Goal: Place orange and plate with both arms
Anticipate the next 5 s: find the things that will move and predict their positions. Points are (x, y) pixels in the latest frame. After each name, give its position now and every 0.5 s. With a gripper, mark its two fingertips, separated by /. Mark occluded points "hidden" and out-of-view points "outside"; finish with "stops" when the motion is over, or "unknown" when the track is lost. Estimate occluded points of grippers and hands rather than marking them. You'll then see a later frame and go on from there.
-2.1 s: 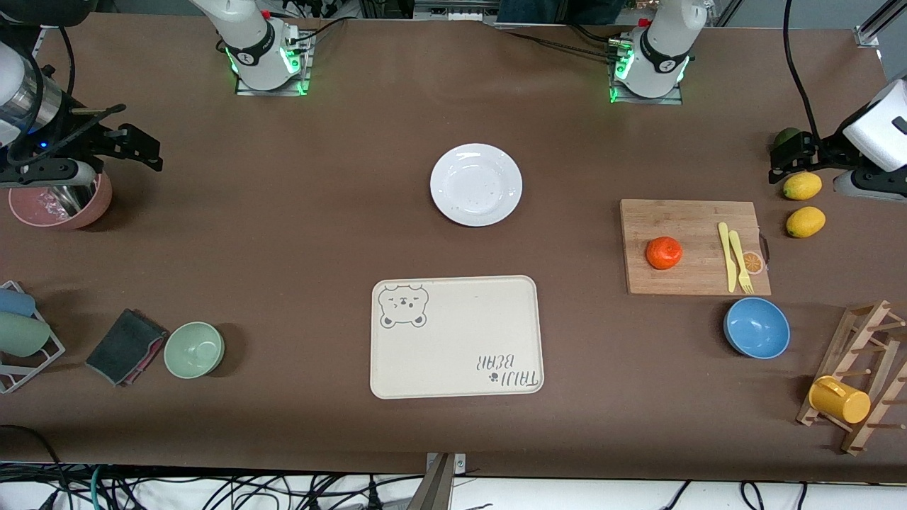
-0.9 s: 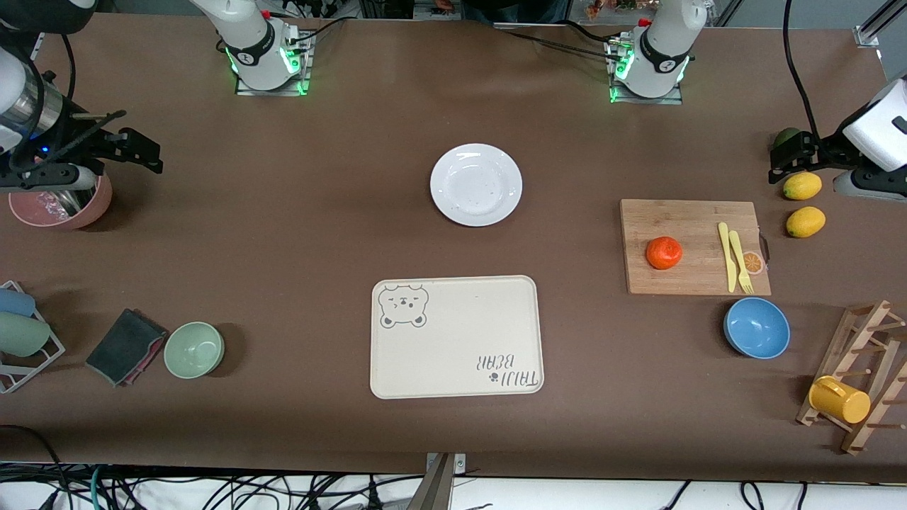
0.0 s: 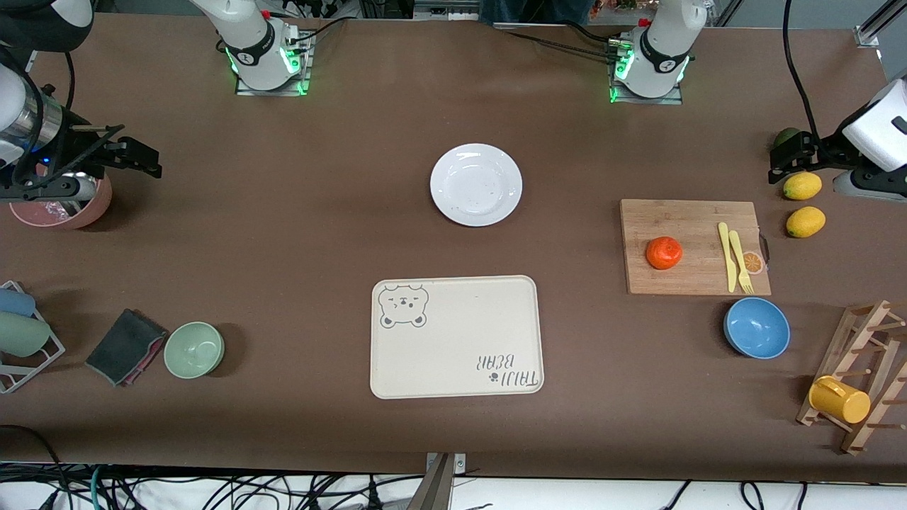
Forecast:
orange: (663, 252) (663, 252) (663, 252) (663, 252) (663, 252) (663, 252) (663, 252) (663, 252) (658, 254) (606, 236) (527, 204)
robot's left gripper: (773, 178)/(832, 186) (772, 178)/(832, 186) (772, 178)/(832, 186) (772, 178)/(831, 186) (744, 196)/(797, 207) (682, 239)/(723, 251) (660, 251)/(697, 262) (650, 245)/(684, 254) (649, 246)/(675, 251) (596, 237)/(622, 236) (507, 197)/(534, 190)

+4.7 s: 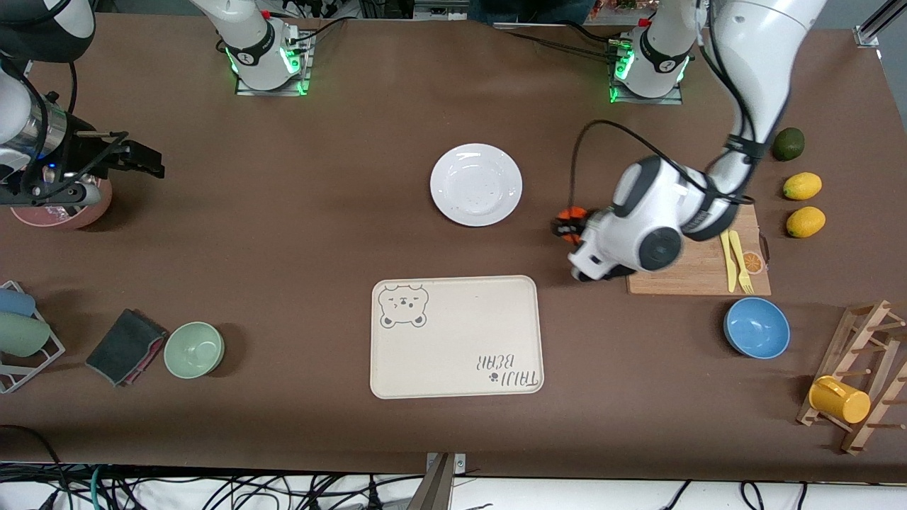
orange: (574, 224) (500, 193) (488, 188) (479, 185) (471, 183) (471, 183) (471, 183) (471, 183) (471, 183) (471, 186) (476, 199)
robot's left gripper: (560, 221)/(588, 218) (484, 191)/(510, 183) (454, 180)/(479, 169) (486, 207)/(518, 187) (621, 249)/(661, 241) (721, 271)/(762, 264) (778, 242)/(826, 238) (769, 215)/(820, 212) (783, 181)/(839, 180) (780, 182)/(835, 181) (773, 193)/(826, 191)
robot's right gripper: (109, 173)/(160, 173) (108, 173)/(160, 173) (108, 173)/(159, 173) (108, 173)/(159, 172) (123, 156)/(172, 155) (213, 154)/(248, 147) (307, 182)/(330, 169) (383, 204)/(404, 193) (423, 202)/(441, 194) (439, 200)/(446, 197) (447, 202)/(449, 201)

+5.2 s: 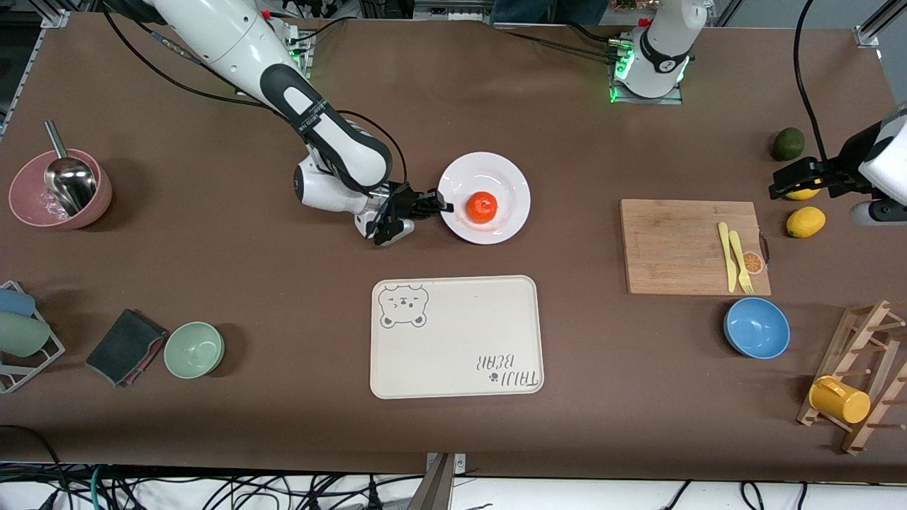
orange: (480, 207) (466, 263) (452, 318) (453, 326) (454, 334) stops
white plate: (483, 197) (472, 253) (461, 308) (461, 317) (462, 325) stops
robot's left gripper: (773, 193)/(828, 192) (774, 193)/(829, 192) (774, 193)/(829, 192) (774, 193)/(829, 192) (776, 193)/(830, 192) (776, 193)/(831, 192) (776, 193)/(831, 192) (776, 193)/(831, 192) (775, 193)/(830, 192) (772, 193)/(827, 193) (697, 184)/(745, 192)
robot's right gripper: (450, 209)/(452, 208) (442, 248)/(444, 247) (420, 311)/(422, 310) (424, 330)/(425, 330) (412, 345)/(426, 342) (396, 356)/(424, 342) (335, 363)/(368, 341) (273, 321)/(316, 303) (178, 240)/(229, 230) (123, 197)/(174, 191) (104, 172)/(154, 167)

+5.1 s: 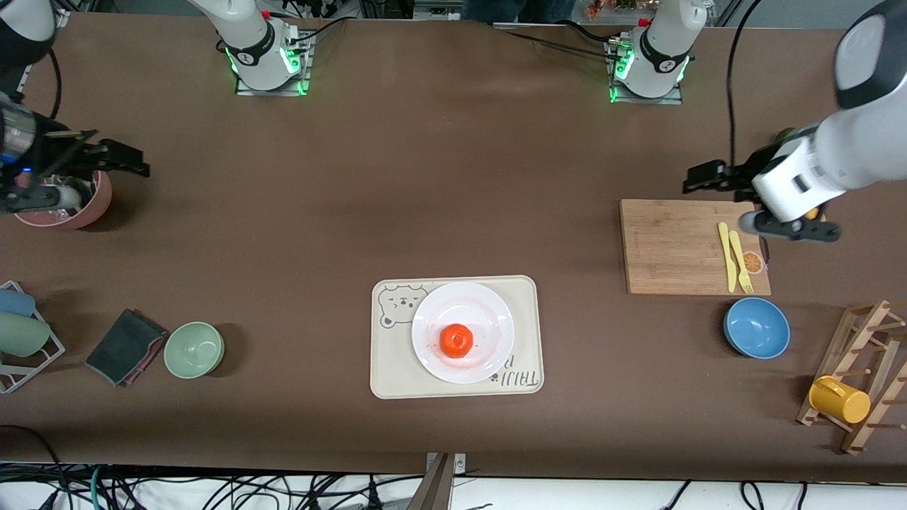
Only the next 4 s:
robot's left gripper: (686, 187)/(734, 195) (601, 224)/(640, 233) (567, 264)/(597, 265) (540, 270)/(570, 270) (548, 267)/(579, 268) (610, 247)/(648, 252) (670, 218)/(715, 224) (738, 184)/(790, 197) (778, 165)/(837, 177)
robot's right gripper: (95, 175)/(146, 172) (62, 170)/(116, 168) (69, 172)/(122, 169) (71, 173)/(124, 169) stops

